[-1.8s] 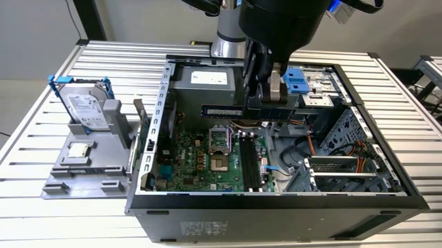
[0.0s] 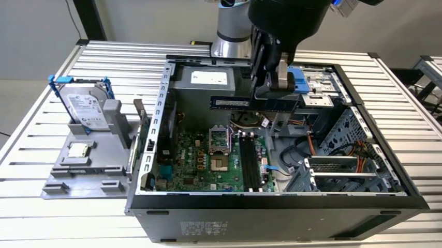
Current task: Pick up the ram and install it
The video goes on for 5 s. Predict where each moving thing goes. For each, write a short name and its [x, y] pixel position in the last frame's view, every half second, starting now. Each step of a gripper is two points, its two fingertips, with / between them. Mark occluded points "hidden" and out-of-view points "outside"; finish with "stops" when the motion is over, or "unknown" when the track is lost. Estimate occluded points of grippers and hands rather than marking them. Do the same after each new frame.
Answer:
RAM stick: [253, 105] [254, 100] [255, 95] [256, 92] [258, 90] [258, 88] stops
gripper: [255, 102]/[255, 102] [256, 97]/[256, 97] [257, 93]/[257, 93] [257, 90]/[257, 90] [258, 87]/[258, 87] [258, 86]/[258, 86] stops

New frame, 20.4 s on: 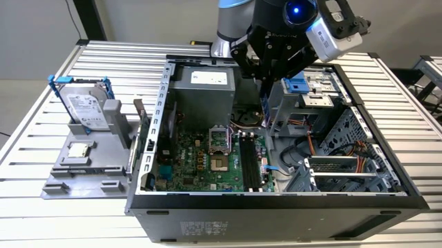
RAM stick: [263, 99] [263, 101] [262, 103] [261, 104] [261, 106] [260, 108] [259, 110] [258, 113] [258, 116] [260, 119] [267, 123]
gripper: [263, 94]/[263, 94] [263, 96]/[263, 96] [262, 98]/[262, 98] [261, 100]/[261, 100] [260, 101]/[260, 101] [260, 103]/[260, 103] [259, 105]/[259, 105] [258, 108]/[258, 108] [257, 111]/[257, 111] [259, 114]/[259, 114] [269, 117]/[269, 117]

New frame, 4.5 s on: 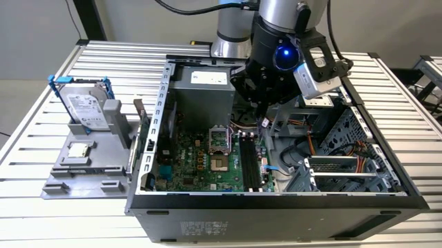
RAM stick: [260, 119] [267, 123] [270, 126] [267, 129] [265, 132] [264, 135] [263, 138] [262, 140] [262, 142] [262, 145] [261, 148]
gripper: [259, 114]/[259, 114] [269, 117]/[269, 117] [270, 121]/[270, 121] [268, 124]/[268, 124] [265, 127]/[265, 127] [264, 131]/[264, 131] [263, 133]/[263, 133] [262, 134]/[262, 134] [262, 137]/[262, 137] [261, 140]/[261, 140] [261, 144]/[261, 144]

